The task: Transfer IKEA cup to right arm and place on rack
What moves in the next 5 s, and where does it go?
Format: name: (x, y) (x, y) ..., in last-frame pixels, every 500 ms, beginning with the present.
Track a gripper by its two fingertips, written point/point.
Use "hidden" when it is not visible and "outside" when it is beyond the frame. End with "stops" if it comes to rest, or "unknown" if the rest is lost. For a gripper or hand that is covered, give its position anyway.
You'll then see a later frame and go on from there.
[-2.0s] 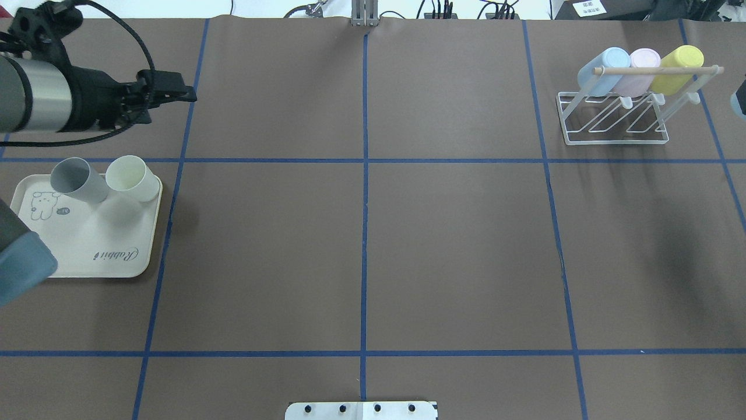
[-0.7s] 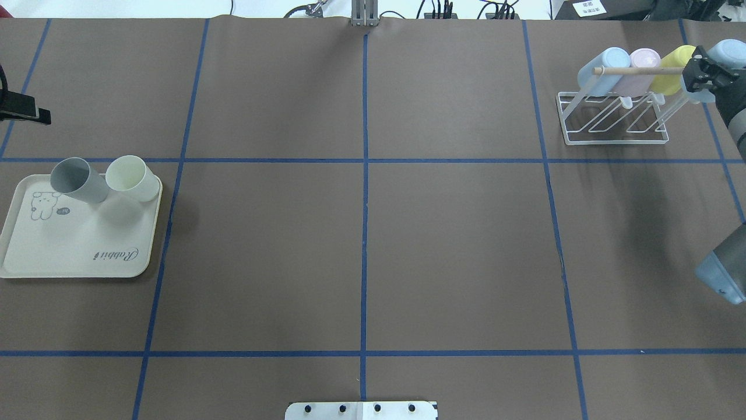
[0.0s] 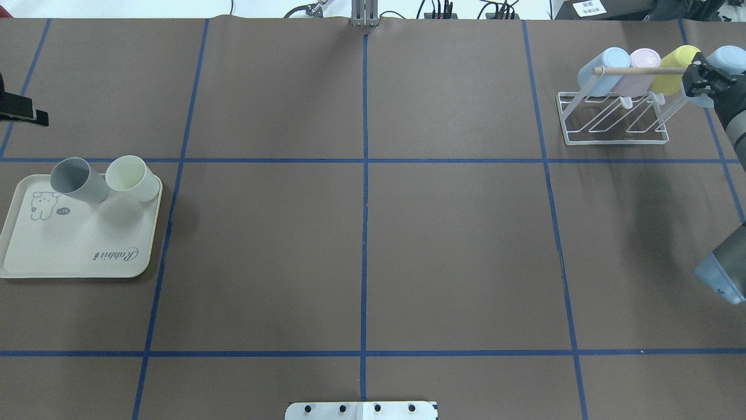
light blue cup: (715, 77) (714, 80) (712, 83) (698, 95) (681, 107) (678, 113) (677, 113) (676, 113) (676, 113) hidden hidden
robot's left gripper: outside/(45, 120) outside/(44, 119) outside/(44, 119) outside/(43, 119) outside/(43, 118) outside/(38, 117) outside/(35, 123) outside/(28, 149) outside/(39, 159) (12, 171)/(57, 161) (26, 179)/(70, 171)
robot's right gripper: (697, 56)/(736, 57) (698, 59)/(737, 59) (695, 63)/(733, 64) (689, 66)/(727, 67) (680, 66)/(731, 66) (683, 54)/(735, 54) (698, 35)/outside (685, 14)/(714, 36) (638, 13)/(647, 48) (596, 18)/(600, 56) (575, 25)/(579, 64)

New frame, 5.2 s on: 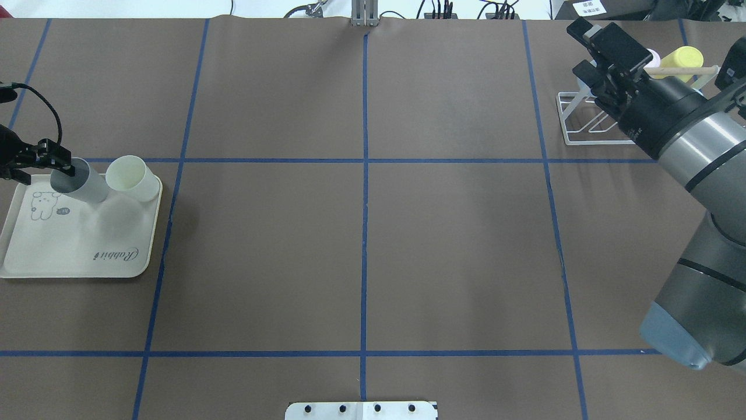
grey cup: (79, 181) (75, 179) (58, 170) (29, 119) (60, 74) (118, 33) (181, 28) (252, 54) (341, 94) (374, 106) (413, 103)
robot's left gripper: (31, 180)/(72, 173) (54, 185)/(73, 183) (50, 179)/(51, 178) (9, 131)/(11, 130) (36, 68)/(38, 67) (109, 43)/(110, 42) (183, 50)/(184, 49) (258, 74)/(258, 72) (350, 116)/(350, 115) (381, 129)/(381, 127) (422, 122)/(421, 120)
robot's right gripper: (574, 26)/(578, 64) (569, 30)/(574, 67) (567, 32)/(572, 69) (549, 43)/(555, 80) (523, 55)/(525, 93) (507, 77)/(505, 114) (498, 91)/(495, 128) (495, 94)/(489, 133) (479, 97)/(471, 140) (476, 95)/(466, 140) (486, 88)/(474, 132)

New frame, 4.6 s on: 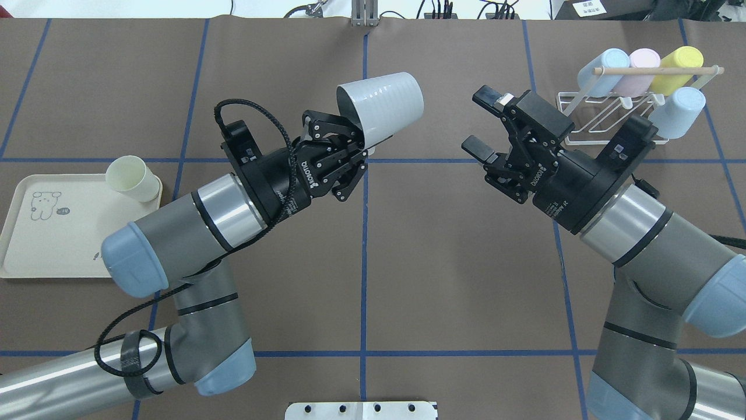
grey cup: (380, 108) (418, 105) (434, 119) (447, 127) (456, 127) (464, 128) (468, 129) stops
robot's left gripper: (389, 127)/(389, 126) (427, 123)/(426, 121) (444, 139)/(444, 137) (450, 147)/(450, 146) (461, 146)/(461, 144) (469, 147)/(469, 146) (473, 147)/(473, 145) (476, 151)/(476, 149) (477, 152)/(477, 151) (478, 152)/(478, 150) (474, 161)/(474, 136)
robot's right gripper: (478, 94)/(467, 139) (488, 87)/(476, 131) (493, 84)/(480, 128) (491, 86)/(479, 129) (490, 85)/(479, 129) (490, 85)/(478, 129) (489, 86)/(477, 129) (489, 86)/(477, 130) (488, 87)/(477, 130) (483, 89)/(474, 125) (480, 91)/(473, 121)

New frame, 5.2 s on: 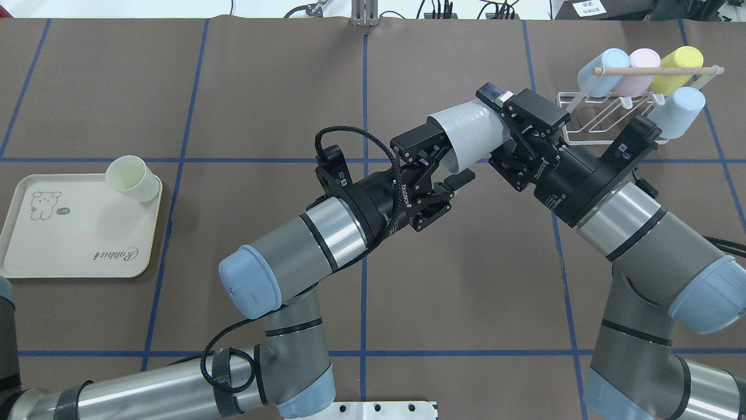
grey cup: (470, 133) (483, 120) (502, 101) (524, 80) (571, 42) (617, 22) (662, 40) (708, 58) (742, 73) (722, 75) (695, 85)
robot's left gripper: (471, 168)/(471, 131) (464, 174)/(463, 124) (461, 168)/(460, 118) (458, 161)/(457, 111) (440, 161)/(447, 119) (418, 156)/(436, 122) (373, 145)/(395, 113) (298, 122)/(325, 92) (227, 100)/(259, 73) (191, 93)/(224, 67) (189, 93)/(222, 66)
robot's right gripper: (481, 91)/(474, 121) (485, 88)/(477, 118) (501, 72)/(493, 103) (538, 39)/(529, 71) (585, 1)/(582, 31) outside/(642, 5) outside/(723, 7) (743, 20)/outside outside (715, 47)/outside (680, 62)/(719, 62)

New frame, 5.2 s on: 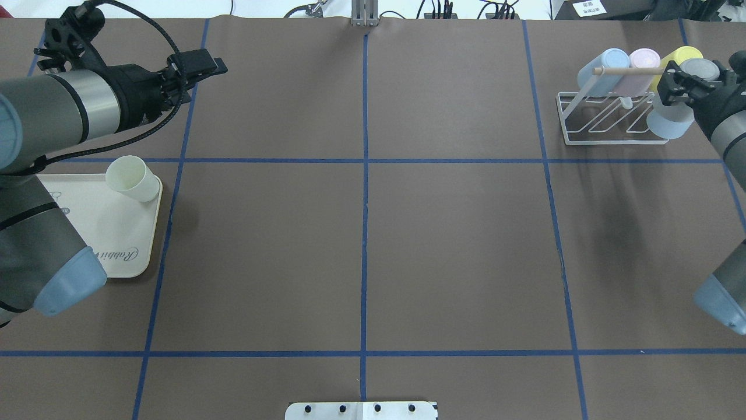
grey cup: (685, 90) (669, 86) (663, 84) stops
robot's right gripper: (670, 65)/(709, 65) (652, 62)/(689, 62) (647, 61)/(683, 60) (647, 61)/(684, 60) (646, 56)/(682, 56) (648, 56)/(685, 56) (648, 56)/(684, 56) (644, 56)/(680, 55) stops

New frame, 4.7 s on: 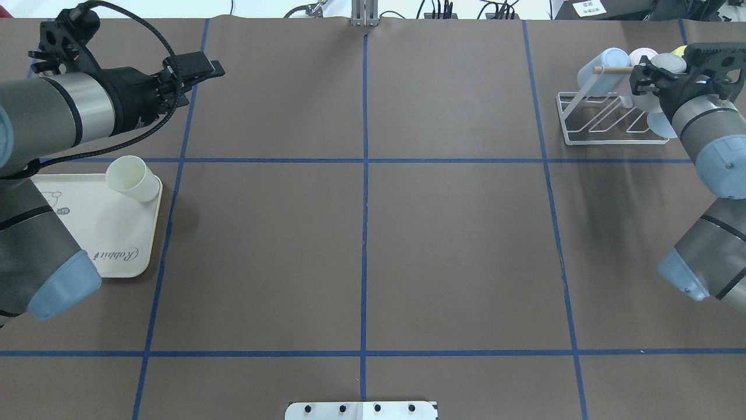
grey cup: (659, 82) (660, 85) (664, 88) (666, 90) (646, 112) stops
robot's left gripper: (187, 96)/(220, 69) (187, 96)/(220, 69) (187, 96)/(220, 70) (188, 95)/(220, 68) (188, 95)/(220, 67) (188, 97)/(221, 70) (176, 101)/(209, 75) (129, 103)/(165, 84) (83, 150)/(122, 136) (73, 175)/(117, 164) (82, 171)/(125, 161)
robot's right gripper: (643, 60)/(679, 60) (645, 62)/(681, 62) (649, 66)/(685, 66) (651, 68)/(686, 68) (647, 70)/(693, 70) (646, 67)/(697, 67) (650, 51)/(698, 56) (669, 38)/(706, 54) (666, 34)/(680, 63) (649, 36)/(647, 74) (636, 46)/(631, 84)

